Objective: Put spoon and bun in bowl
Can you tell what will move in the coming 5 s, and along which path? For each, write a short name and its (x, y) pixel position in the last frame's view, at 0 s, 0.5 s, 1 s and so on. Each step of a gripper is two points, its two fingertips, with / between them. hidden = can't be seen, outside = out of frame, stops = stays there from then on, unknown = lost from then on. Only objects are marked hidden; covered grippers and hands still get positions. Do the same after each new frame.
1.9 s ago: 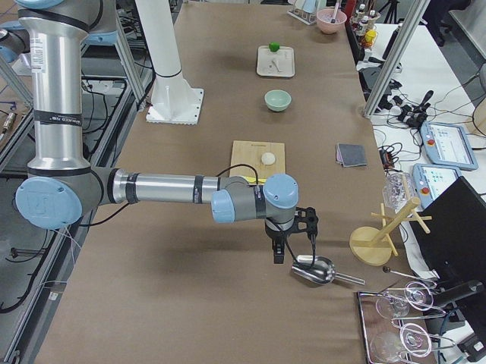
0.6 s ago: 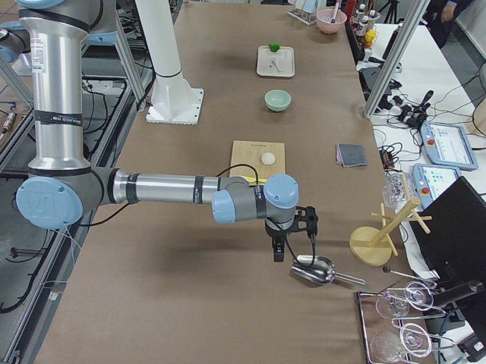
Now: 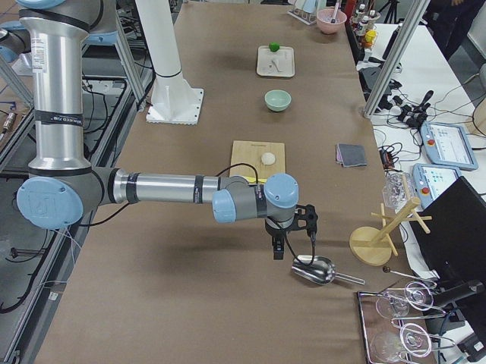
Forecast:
robot's left gripper: outside outside outside outside outside outside/(282, 4) (292, 15)/(286, 19) (292, 41)/(283, 45) (294, 51)/(284, 56) (295, 50)/(286, 57) (289, 58)/(278, 64)
robot's right gripper: (276, 228)/(277, 254) (277, 227)/(278, 252) (277, 225)/(278, 250) (277, 224)/(278, 249) (278, 222)/(279, 247) (281, 216)/(281, 241) (285, 209)/(286, 234) (291, 200)/(292, 225) (291, 197)/(293, 221) (292, 193)/(293, 217) (292, 192)/(293, 216)

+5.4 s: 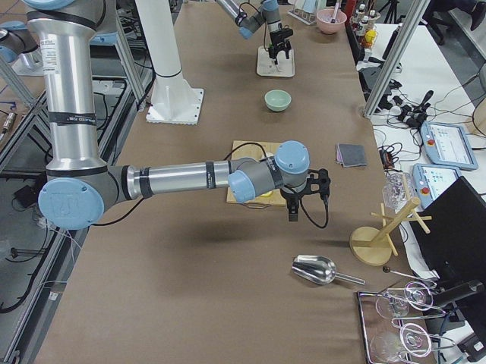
white spoon: (276, 64) (276, 64) (276, 64) (277, 64) (277, 64) (278, 64) (280, 56) (288, 51) (294, 51) (294, 65) (295, 79)
robot's left gripper: (285, 60)/(274, 66) (284, 60)/(273, 65) (283, 59)/(272, 65) (282, 60)/(272, 65) (281, 61)/(273, 65) (279, 62)/(275, 65) (281, 55)/(277, 57) (288, 47)/(285, 49) (293, 47)/(290, 49) (293, 69)/(291, 71) (291, 80)/(289, 82)
robot's right gripper: (292, 191)/(293, 216) (292, 191)/(293, 215) (291, 191)/(292, 215) (290, 190)/(291, 214) (292, 188)/(293, 212) (295, 184)/(295, 207) (297, 177)/(298, 200) (298, 161)/(300, 183) (288, 141)/(287, 159) (273, 143)/(272, 159) (267, 151)/(266, 163)

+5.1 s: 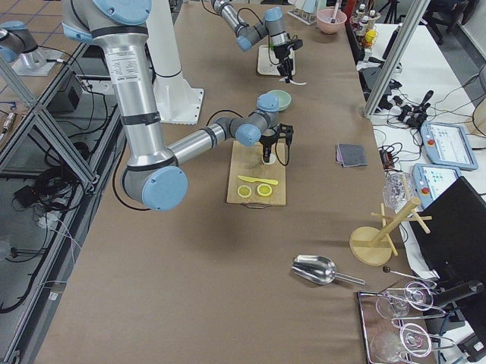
white bun: (269, 158) (274, 153) (278, 148) (283, 142) (286, 134) (289, 127) (291, 111) (289, 95) (283, 94) (277, 94) (277, 97)
white spoon: (295, 82) hidden hidden hidden hidden hidden hidden (284, 104) stops
robot's left gripper: (290, 82)/(288, 84) (286, 91)/(283, 93) (283, 96)/(281, 98) (279, 94)/(277, 97) (281, 92)/(278, 94) (285, 85)/(278, 91) (297, 66)/(291, 70) (303, 45)/(299, 50) (301, 40)/(296, 45) stops
robot's right gripper: (267, 154)/(267, 162) (272, 155)/(272, 157) (279, 146)/(279, 148) (281, 141)/(281, 142) (283, 138)/(282, 140) (284, 135)/(284, 137) (291, 106)/(291, 108) (286, 89)/(286, 90) (278, 85)/(278, 86) (278, 87)/(278, 90) (281, 79)/(279, 91)

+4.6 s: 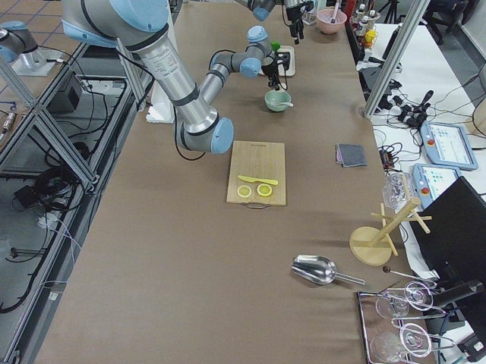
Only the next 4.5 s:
robot's left gripper: (301, 40)/(297, 45) (301, 40)/(297, 45) (303, 37)/(298, 42) (304, 21)/(300, 27) (298, 6)/(294, 13) outside outside outside outside outside
robot's right gripper: (278, 86)/(278, 90) (281, 78)/(279, 92) (287, 85)/(285, 99) (284, 112)/(283, 127) (285, 154)/(289, 172) (260, 208)/(266, 230) (250, 222)/(253, 246) (251, 216)/(254, 241) stops

